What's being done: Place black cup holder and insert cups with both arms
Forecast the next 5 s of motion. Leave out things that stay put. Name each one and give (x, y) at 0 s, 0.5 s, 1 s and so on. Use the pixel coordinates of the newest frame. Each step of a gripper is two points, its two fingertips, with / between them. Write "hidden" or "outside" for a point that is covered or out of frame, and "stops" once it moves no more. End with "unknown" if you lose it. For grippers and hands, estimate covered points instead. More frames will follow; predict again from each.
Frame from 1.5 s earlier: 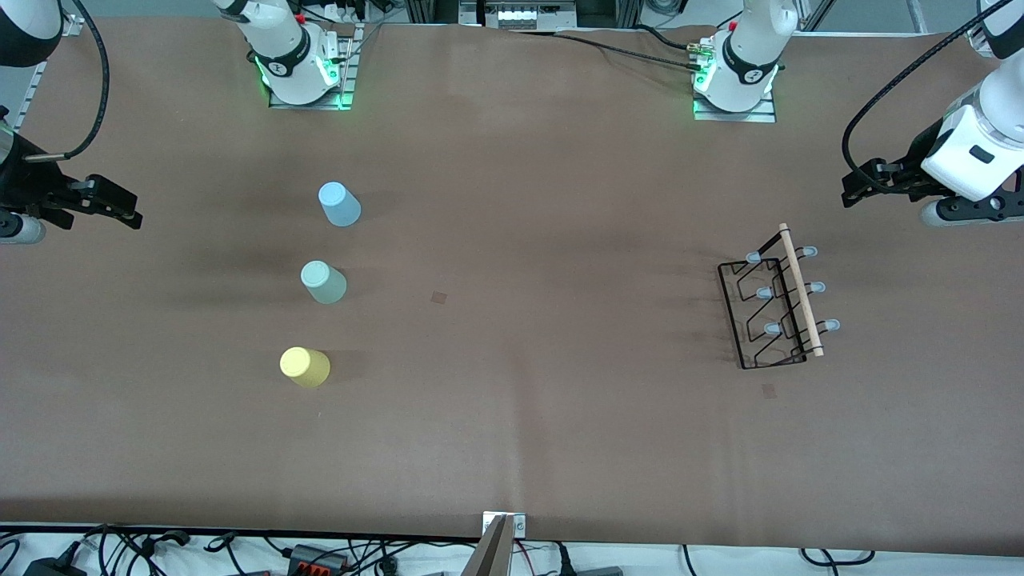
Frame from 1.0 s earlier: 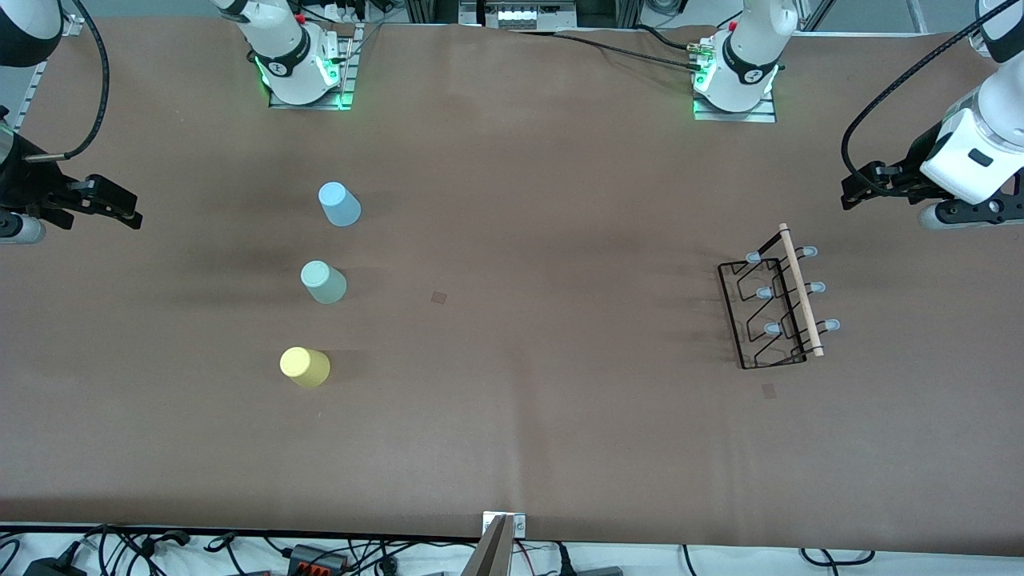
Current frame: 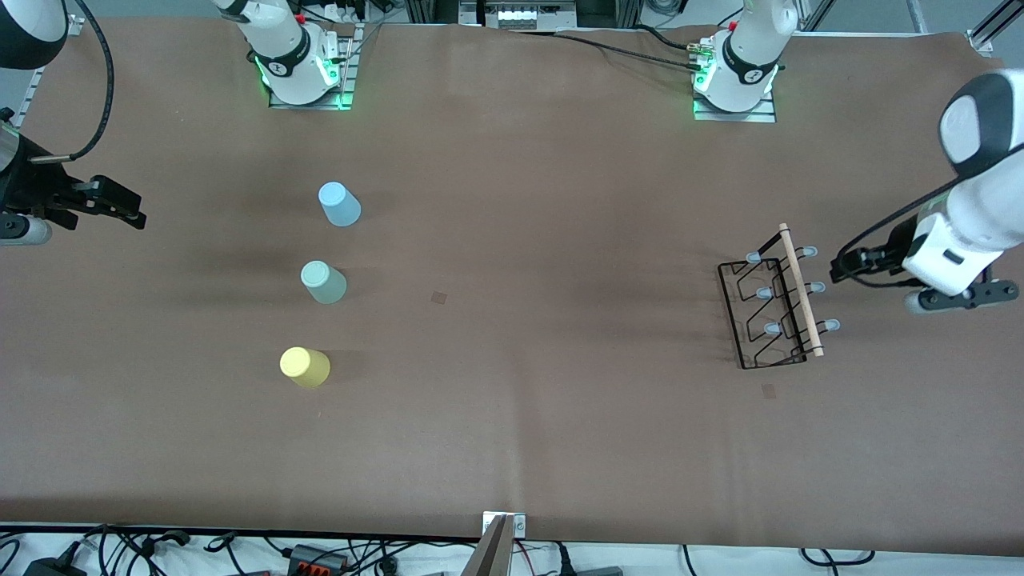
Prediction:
black wire cup holder with wooden handle: (778, 301) (778, 301) (778, 301) (778, 301) (778, 301) (767, 296) (708, 301) (612, 311) (571, 313) (525, 311) (514, 310)
robot's left gripper: (835, 277)/(888, 270) (817, 306)/(865, 298) (783, 302)/(825, 293) (784, 294)/(809, 289) (789, 291)/(801, 288) (787, 288)/(794, 286) (722, 286)/(731, 284) (615, 297)/(624, 298) (561, 303)/(570, 303) (515, 294)/(523, 295) (502, 300)/(512, 300)
robot's right gripper: (78, 224)/(141, 224) (79, 225)/(142, 224) (81, 226)/(143, 226) (82, 226)/(144, 226) (82, 226)/(144, 226) (99, 235)/(159, 235) (191, 265)/(244, 258) (261, 274)/(310, 275) (275, 275)/(320, 279) (290, 273)/(332, 278) (291, 271)/(333, 277)

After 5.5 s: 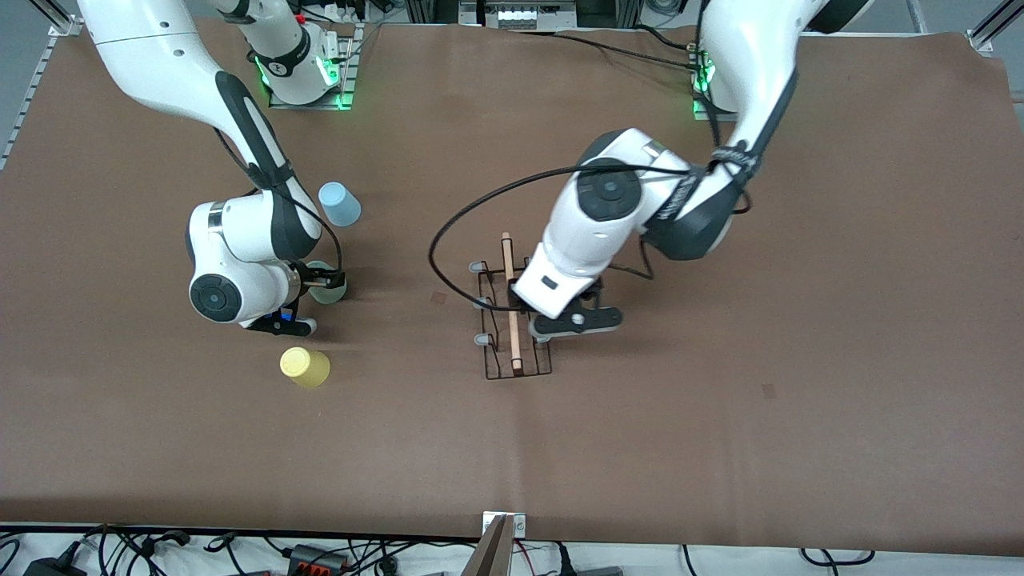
pale green cup: (323, 282) (339, 284) (364, 283) (443, 263) (471, 269) (478, 273) stops
robot's left gripper: (523, 308)/(561, 304) (648, 321)/(702, 304) (770, 297)/(830, 273) (884, 286)/(954, 278) (859, 241)/(925, 238) (865, 220)/(931, 218) (864, 228)/(927, 226) (856, 224)/(917, 222) stops
robot's right gripper: (294, 269)/(334, 274) (294, 275)/(323, 279) (340, 265)/(372, 266) (423, 236)/(457, 240) (453, 247)/(484, 253) (457, 249)/(489, 256) (457, 254)/(497, 262) (406, 278)/(451, 295) (288, 343)/(335, 360) (266, 367)/(314, 373) (273, 367)/(318, 370)

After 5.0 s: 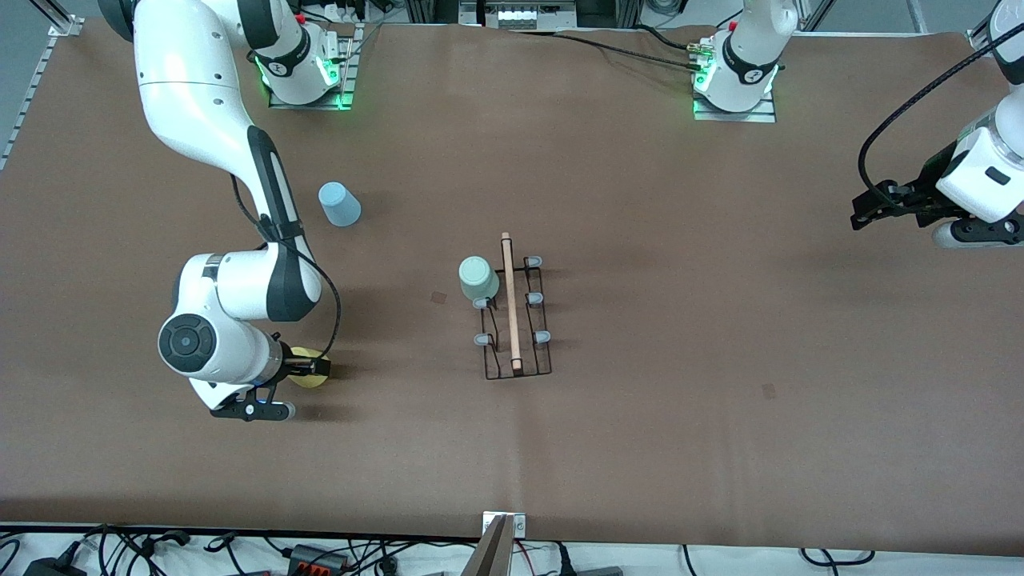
yellow cup: (306, 366) (306, 366) (318, 363) (362, 351) (405, 339) (448, 340) (468, 338) (475, 338) (479, 338) (484, 343) (486, 343)
robot's right gripper: (274, 367)/(319, 370) (271, 366)/(316, 369) (277, 362)/(315, 365) (290, 361)/(322, 362) (368, 337)/(404, 336) (428, 326)/(462, 331) (445, 324)/(479, 329) (453, 324)/(487, 328) (459, 324)/(492, 329) (453, 323)/(496, 330) (430, 315)/(478, 324)

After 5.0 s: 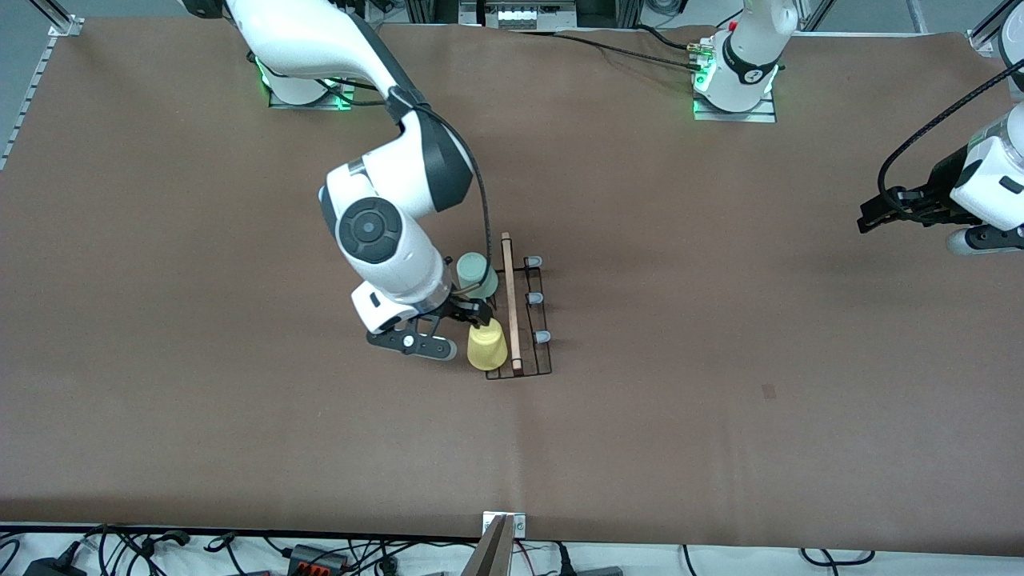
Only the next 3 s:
robot's right gripper: (426, 314)/(474, 323) (352, 309)/(404, 317) (239, 317)/(293, 327) (108, 281)/(166, 286) (50, 256)/(114, 259) (67, 241)/(129, 244) (67, 206)/(129, 207)

